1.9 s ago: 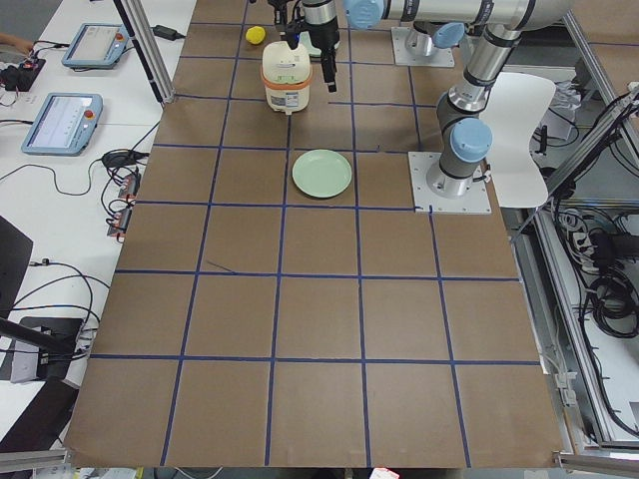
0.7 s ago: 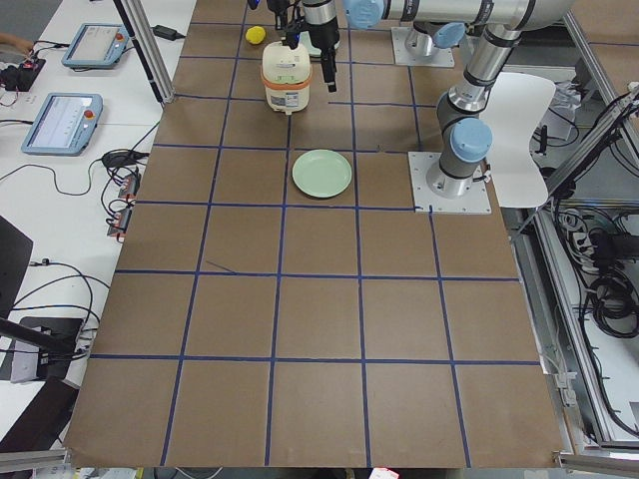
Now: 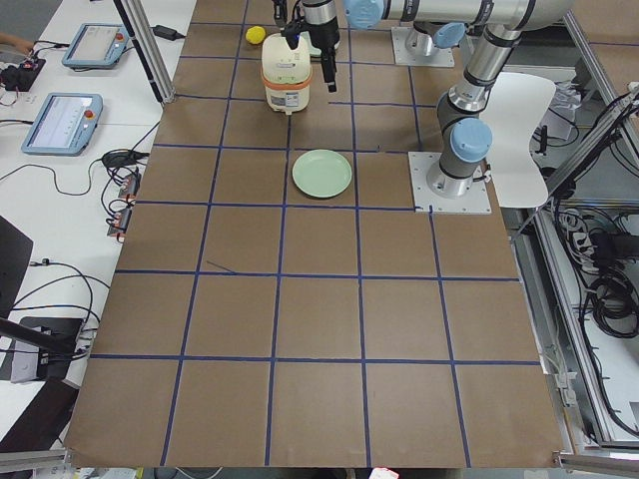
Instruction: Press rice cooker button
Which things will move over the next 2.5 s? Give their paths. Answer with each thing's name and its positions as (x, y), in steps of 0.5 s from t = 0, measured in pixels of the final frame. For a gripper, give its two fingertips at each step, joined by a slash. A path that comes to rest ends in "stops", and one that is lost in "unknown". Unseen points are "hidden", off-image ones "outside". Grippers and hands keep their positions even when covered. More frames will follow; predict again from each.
left black gripper: (283, 34)/(283, 32) (283, 12)/(283, 10) outside outside outside outside

